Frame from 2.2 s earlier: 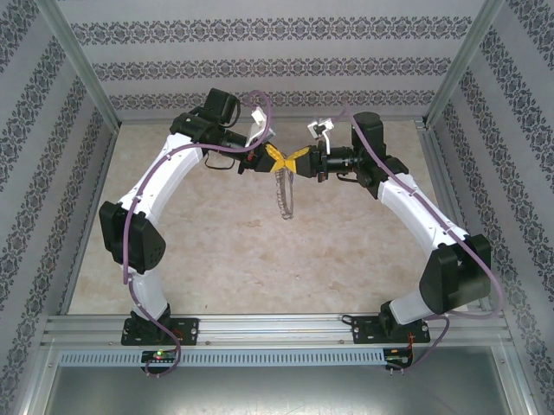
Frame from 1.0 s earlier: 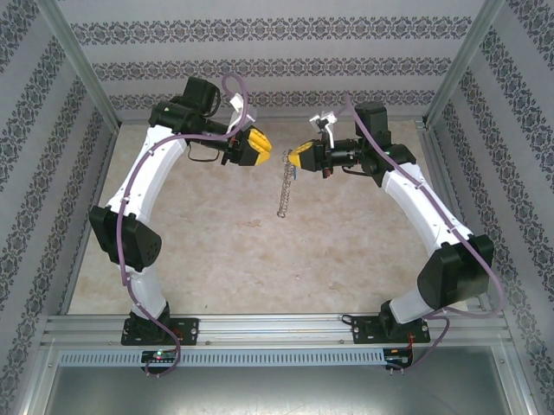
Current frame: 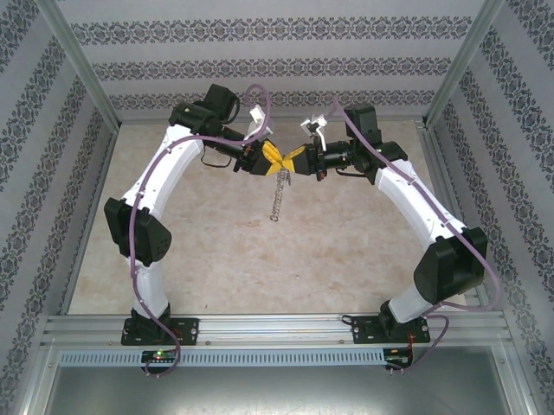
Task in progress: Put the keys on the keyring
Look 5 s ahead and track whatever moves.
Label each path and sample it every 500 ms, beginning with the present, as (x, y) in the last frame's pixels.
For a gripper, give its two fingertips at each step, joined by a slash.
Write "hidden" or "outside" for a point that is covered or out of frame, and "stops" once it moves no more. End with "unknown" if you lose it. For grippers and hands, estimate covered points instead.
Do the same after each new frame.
robot's right gripper: (284, 164)/(284, 164) (283, 166)/(283, 166) (283, 167)/(283, 166) (283, 166)/(285, 160) (297, 171)/(301, 164) (291, 173)/(293, 170) (285, 178)/(287, 174) (301, 169)/(303, 165) (290, 169)/(291, 167) (288, 170)/(288, 170) (300, 169)/(302, 165)

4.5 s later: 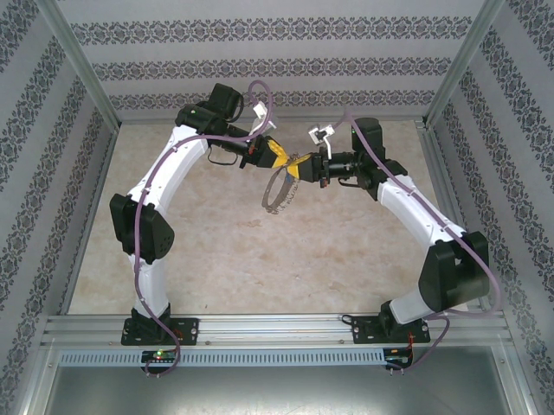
large metal keyring with small rings: (281, 184) (279, 182) (280, 183) (285, 186) (282, 177) (278, 173) (284, 178) (280, 173) (279, 177) stops
blue-headed key: (290, 176) (290, 174) (290, 174) (291, 174) (288, 165) (287, 161) (289, 167) (290, 168) (289, 165) (285, 165) (281, 166)
robot's left gripper: (286, 161)/(286, 161) (287, 161)/(287, 161) (287, 161)/(287, 161) (287, 160)/(287, 161) (284, 149)/(284, 154) (268, 131)/(270, 139) (251, 112)/(262, 124) (219, 92)/(249, 108) (223, 90)/(249, 114) (247, 124)/(257, 149) (258, 135)/(261, 149)
robot's right gripper: (288, 170)/(288, 170) (301, 169)/(303, 165) (292, 164)/(294, 159) (290, 160)/(290, 158) (288, 153)/(288, 153) (288, 142)/(288, 142) (288, 154)/(288, 154) (288, 152)/(288, 152) (285, 152)/(285, 152) (283, 155)/(284, 155) (277, 152)/(277, 152)

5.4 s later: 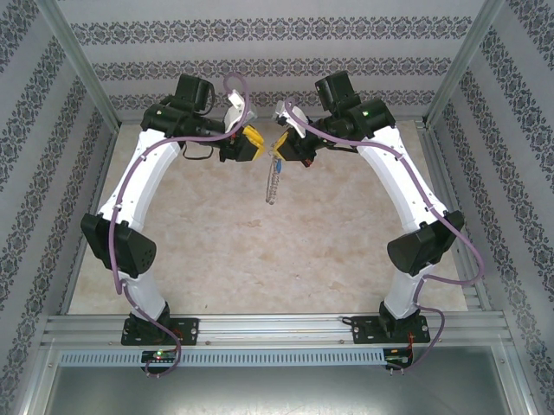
robot's left gripper: (263, 144)/(264, 151) (267, 152)/(268, 159) (269, 154)/(270, 159) (270, 158)/(270, 160) (270, 159)/(270, 159) (272, 158)/(272, 158) (273, 154)/(273, 154) stops
robot's right gripper: (275, 153)/(275, 152) (274, 154)/(274, 154) (274, 154)/(274, 154) (272, 155)/(272, 154) (272, 155)/(272, 154) (271, 154)/(273, 146) (289, 149)/(294, 139) (285, 150)/(286, 143) (282, 153)/(283, 149) (281, 155)/(282, 153) (279, 157)/(279, 157)

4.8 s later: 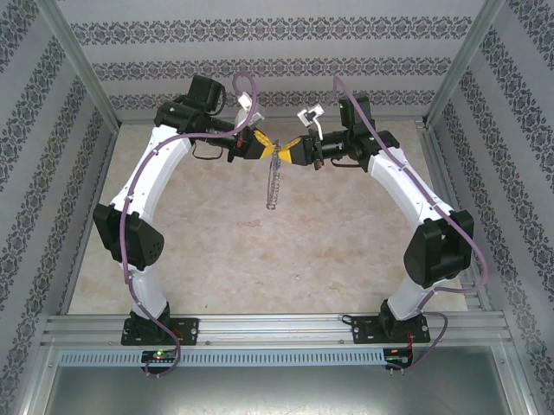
large metal keyring with small rings: (274, 176) (268, 173) (270, 173) (272, 174) (278, 173) (278, 172) (271, 173) (273, 174) (279, 176) (274, 182) (269, 188)
blue-headed key: (278, 163) (278, 164) (279, 164) (280, 164) (281, 164) (281, 162) (278, 162) (281, 162) (286, 165) (281, 170) (277, 176)
robot's left gripper: (273, 151)/(273, 151) (273, 152)/(273, 152) (274, 150)/(274, 150) (274, 149)/(274, 149) (274, 149)/(274, 149) (274, 147)/(274, 147) (274, 147)/(274, 147) (270, 141)/(270, 150) (263, 142)/(264, 153) (265, 154)/(265, 163) (270, 159)/(270, 168)
robot's right gripper: (280, 156)/(280, 156) (276, 162)/(276, 162) (279, 165)/(279, 161) (285, 151)/(286, 145) (278, 149)/(280, 145) (277, 146)/(277, 146) (276, 147)/(276, 147) (280, 147)/(280, 147) (281, 150)/(282, 150) (277, 162)/(277, 162) (275, 163)/(275, 162)

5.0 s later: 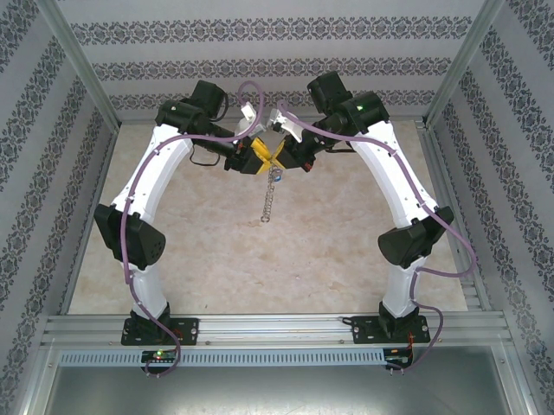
large metal keyring with small rings: (269, 188) (273, 185) (275, 186) (277, 182) (279, 179) stops
blue-headed key: (277, 176) (279, 176) (280, 176) (281, 174) (283, 171) stops
robot's left gripper: (270, 159)/(270, 168) (271, 161)/(271, 167) (272, 165)/(272, 165) (277, 163)/(277, 163) (279, 156)/(279, 156) stops
robot's right gripper: (275, 163)/(275, 162) (275, 162)/(275, 162) (275, 162)/(275, 162) (288, 162)/(293, 152) (286, 173)/(291, 162) (282, 168)/(287, 160) (278, 167)/(278, 167) (280, 172)/(283, 166) (293, 158)/(295, 152) (284, 152)/(286, 146) (283, 151)/(283, 148)

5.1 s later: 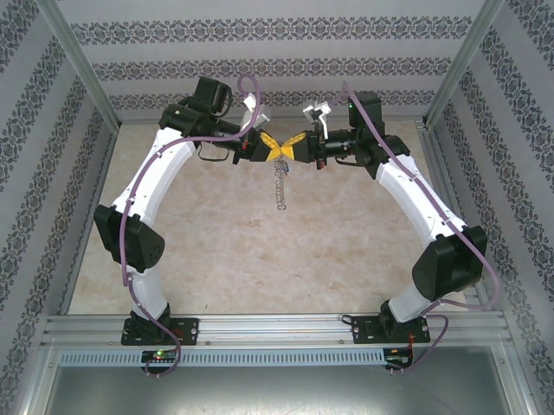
large metal keyring with small rings: (280, 176) (278, 180) (280, 184) (278, 185) (277, 185) (274, 187) (272, 188) (275, 186) (278, 183) (281, 179) (284, 177)
blue-headed key: (286, 168) (284, 169) (284, 173) (283, 175) (282, 176) (281, 178) (281, 178) (282, 177) (284, 174) (288, 171) (290, 168)
robot's left gripper: (280, 153)/(280, 154) (276, 148)/(277, 155) (270, 149)/(270, 159) (272, 158)/(272, 166) (275, 161)/(275, 168) (276, 163)/(276, 166) (276, 165)/(276, 165) (276, 164)/(276, 165) (281, 165)/(281, 165) (283, 159)/(283, 159) (283, 152)/(283, 153)
robot's right gripper: (282, 150)/(282, 150) (285, 148)/(285, 148) (282, 156)/(282, 156) (278, 161)/(278, 161) (278, 161)/(278, 161) (278, 161)/(278, 161) (278, 161)/(278, 160) (277, 160)/(277, 160) (279, 154)/(283, 144) (292, 160)/(298, 150) (289, 170)/(295, 161)

